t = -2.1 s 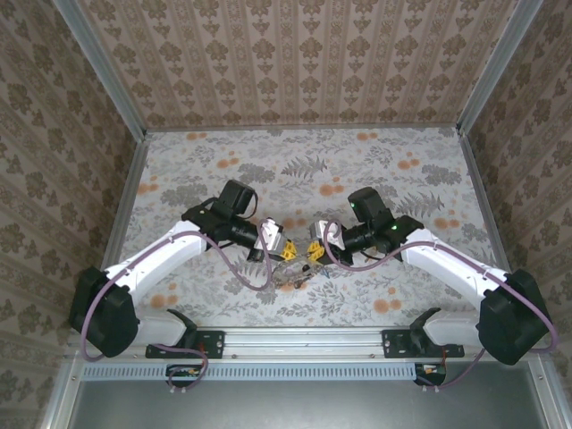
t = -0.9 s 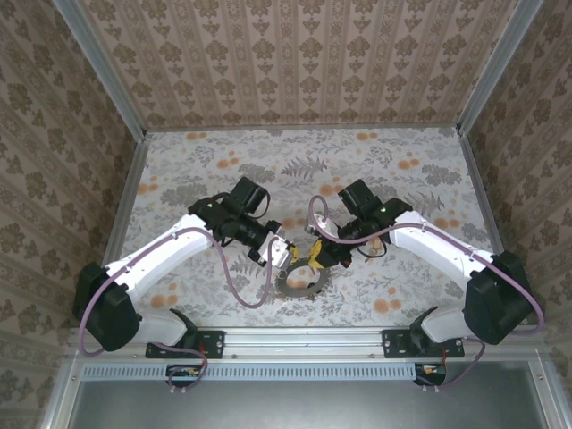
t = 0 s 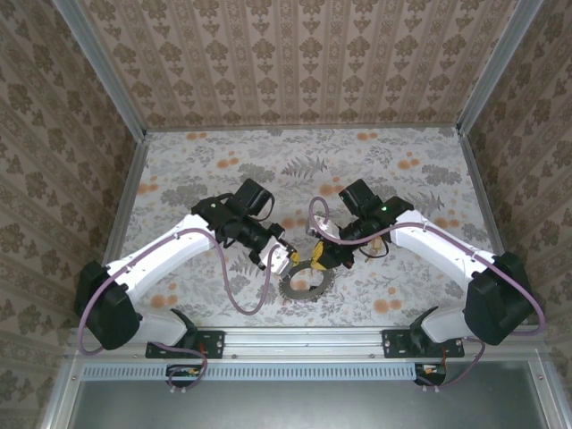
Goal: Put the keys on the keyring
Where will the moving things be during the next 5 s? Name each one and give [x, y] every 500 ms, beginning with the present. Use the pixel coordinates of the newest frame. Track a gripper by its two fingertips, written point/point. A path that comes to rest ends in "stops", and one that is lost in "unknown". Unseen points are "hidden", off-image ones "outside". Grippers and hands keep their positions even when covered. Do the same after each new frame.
large metal keyring disc: [307, 280] [308, 279] [309, 279] [305, 279] [304, 272] [306, 266] [305, 263] [306, 259] [307, 261] [307, 260] [329, 235]
key with red tag: [296, 296] [287, 298] [288, 303] [287, 301] [297, 297] [302, 299] [308, 295] [311, 291] [310, 292] [307, 291] [319, 266]
key with black head: [313, 289] [316, 296] [320, 297] [315, 293] [309, 278] [295, 267] [297, 266] [299, 266] [301, 268] [303, 267] [324, 245]
robot's left gripper: [296, 264]/[296, 264] [297, 260]/[297, 260] [297, 263]/[297, 263] [298, 267]/[298, 267] [300, 260]/[300, 260] [305, 250]/[305, 251] [306, 246]/[306, 246] [299, 238]/[297, 251] [307, 243]/[305, 253] [307, 242]/[306, 246] [304, 228]/[304, 242]
robot's right gripper: [313, 263]/[313, 262] [313, 263]/[313, 262] [314, 262]/[314, 261] [311, 264]/[311, 262] [317, 259]/[317, 247] [309, 258]/[310, 247] [307, 247]/[307, 247] [309, 248]/[309, 248] [309, 247]/[309, 247] [309, 245]/[309, 245] [318, 232]/[318, 232]

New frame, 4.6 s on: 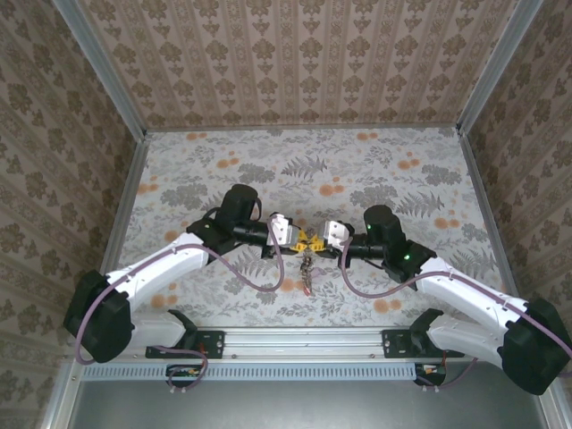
large metal keyring disc: [307, 260] [335, 229] [359, 206] [382, 192] [405, 179] [419, 171] [419, 172] [418, 173] [414, 172] stops
key with yellow tag: hidden hidden [375, 247] [375, 247] [375, 247] [375, 248] [372, 251] [365, 253] [361, 250] stops
key with red tag: [307, 290] [322, 260] [339, 235] [361, 215] [383, 194] [396, 183] [396, 187] [395, 190] [390, 189] [389, 194] [388, 197]
key with black head: [304, 266] [330, 240] [354, 220] [383, 207] [412, 194] [429, 189] [429, 195] [429, 199] [423, 193] [425, 195] [424, 200]
robot's left gripper: [307, 242]/[306, 247] [299, 214]/[302, 239] [302, 207]/[321, 229] [364, 238]/[375, 258] [372, 227]/[367, 245] [385, 238]/[380, 255] [378, 247]/[375, 258] [370, 252]/[367, 262] [366, 247]/[363, 259] [367, 239]/[362, 252] [363, 245]/[359, 256]
robot's right gripper: [309, 245]/[309, 244] [326, 224]/[326, 223] [374, 183]/[374, 182] [420, 154]/[421, 154] [436, 156]/[437, 156] [443, 158]/[443, 158] [440, 158]/[441, 158] [437, 158]/[438, 158] [434, 158]/[434, 158] [430, 158]/[431, 158] [429, 158]/[429, 158]

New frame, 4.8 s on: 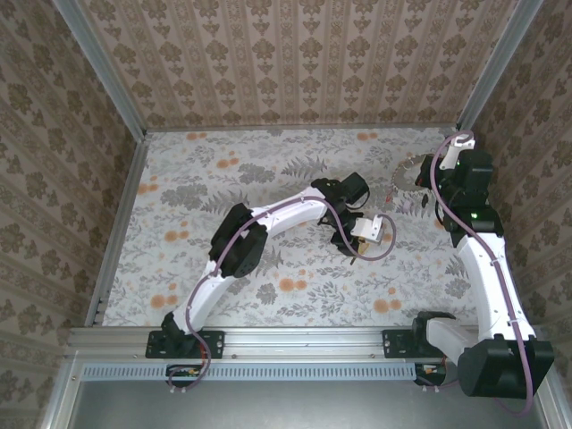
large metal keyring disc: [412, 173] [411, 174] [411, 174] [410, 174] [409, 177] [403, 190] [365, 210] [329, 238] [319, 246] [312, 245] [312, 241]
key with yellow tag: [360, 250] [360, 250] [360, 250] [360, 250] [359, 252] [353, 256] [312, 231] [293, 224] [301, 230] [303, 232] [307, 226]
key with red tag: [389, 198] [387, 197] [386, 196] [385, 195] [385, 196] [378, 212] [343, 235] [324, 277] [327, 285] [313, 283] [309, 274]
key with black head: [425, 200] [423, 200] [421, 200] [421, 199] [419, 198] [413, 204] [361, 213] [320, 250] [316, 256] [311, 258] [317, 252]
robot's left gripper: [363, 243]/[359, 255] [365, 249]/[362, 256] [363, 249]/[361, 256] [361, 249]/[358, 256] [360, 252]/[359, 255] [356, 254]/[355, 254] [308, 232]/[308, 232] [291, 224]/[291, 224] [302, 229]/[302, 229] [305, 232]/[305, 233] [309, 231]/[309, 231]
robot's right gripper: [429, 158]/[430, 158] [429, 158]/[429, 158] [429, 158]/[429, 158] [429, 157]/[429, 157] [429, 157]/[429, 157] [420, 170]/[421, 170] [373, 201]/[374, 201] [334, 227]/[334, 227] [318, 236]/[318, 236] [315, 237]/[315, 236] [318, 228]/[318, 227]

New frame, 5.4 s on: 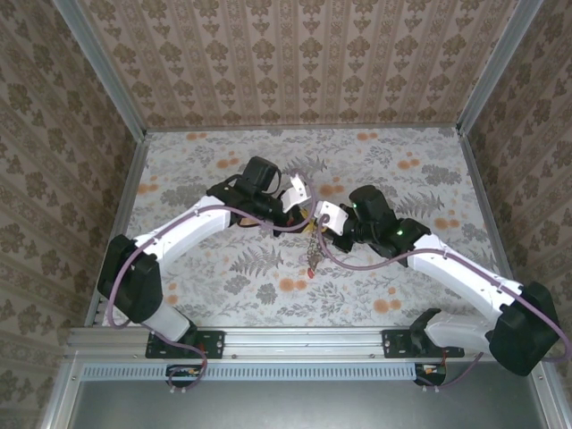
large metal keyring disc: [316, 239] [316, 239] [314, 242] [312, 244] [310, 248] [312, 245] [310, 247] [308, 248] stops
key with yellow tag: [309, 225] [309, 225] [308, 228] [307, 231] [305, 237] [309, 240] [308, 240] [306, 241] stops
key with red tag: [311, 273] [309, 272] [305, 275] [304, 277] [301, 285] [309, 282] [306, 283] stops
key with black head: [317, 251] [319, 250] [318, 253] [316, 254] [312, 258] [313, 255] [312, 256] [311, 258] [307, 257] [300, 255] [300, 255]
robot's left gripper: [312, 225]/[312, 225] [312, 224]/[312, 224] [310, 227]/[310, 227] [308, 231]/[308, 231] [300, 226]/[300, 238] [300, 230]/[299, 244] [306, 234]/[305, 241] [306, 237]/[306, 237] stops
robot's right gripper: [320, 228]/[320, 227] [319, 225]/[319, 225] [319, 230]/[319, 230] [316, 235]/[316, 234] [314, 237]/[314, 237] [312, 239]/[312, 238] [310, 241]/[310, 240] [309, 239]/[310, 238] [313, 239]/[315, 229] [310, 241]/[311, 232] [307, 240]/[307, 235]

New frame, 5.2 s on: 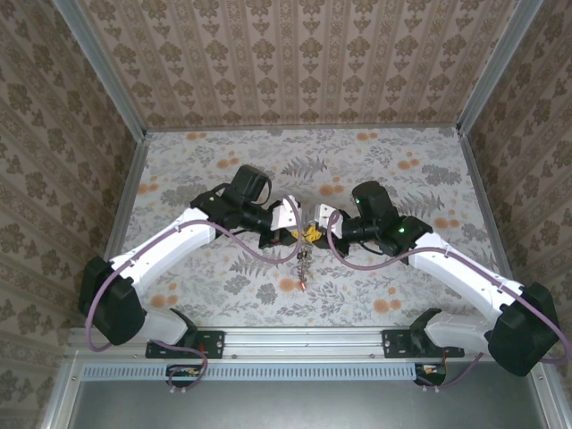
key with red tag: [303, 286] [304, 284] [305, 282] [304, 281] [304, 281] [312, 279] [297, 284] [293, 278] [289, 272] [291, 272] [294, 273]
key with black head: [300, 256] [302, 254] [305, 252] [311, 251] [313, 254] [304, 253] [306, 255] [309, 251] [313, 247] [310, 247] [306, 247]
robot's left gripper: [303, 238]/[303, 238] [300, 234]/[299, 241] [304, 227]/[304, 234] [304, 229]/[304, 231] [299, 230]/[299, 230] [298, 231]/[298, 231] [299, 234]/[299, 234] [298, 233]/[298, 234] [296, 226]/[296, 234] [297, 226]/[297, 226] [296, 215]/[296, 228]
robot's right gripper: [307, 238]/[307, 237] [309, 233]/[309, 232] [308, 231]/[308, 231] [308, 230]/[308, 229] [310, 235]/[312, 224] [303, 240]/[304, 227] [302, 233]/[303, 229] [302, 232]/[302, 231] [303, 225]/[303, 225] [303, 224]/[303, 223] [303, 220]/[303, 219]

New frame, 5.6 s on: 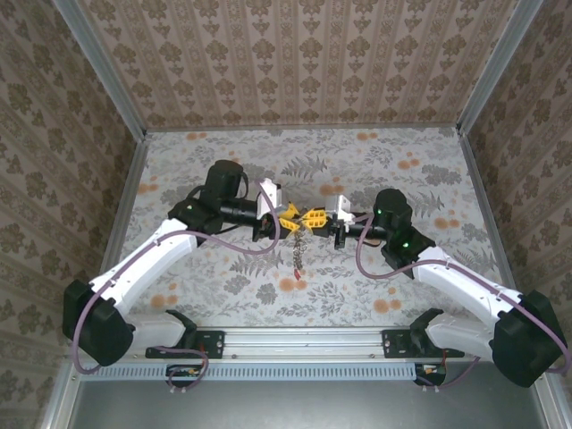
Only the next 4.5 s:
key with red tag: [298, 274] [297, 282] [312, 275] [307, 277] [298, 279] [295, 279] [293, 278] [293, 278] [295, 279] [297, 280]
robot's left gripper: [299, 218]/[299, 228] [298, 228]/[298, 228] [294, 233]/[294, 233] [296, 236]/[296, 236] [297, 226]/[297, 233] [298, 229]/[298, 230] [292, 232]/[292, 232] [296, 239]/[296, 240] [295, 234]/[295, 239] [294, 227]/[294, 231]
robot's right gripper: [302, 221]/[302, 220] [304, 228]/[305, 223] [303, 238]/[304, 223] [301, 236]/[302, 231] [299, 231]/[299, 231] [302, 229]/[302, 228] [306, 237]/[308, 223] [302, 242]/[302, 229] [300, 235]/[300, 234] [296, 229]/[296, 229]

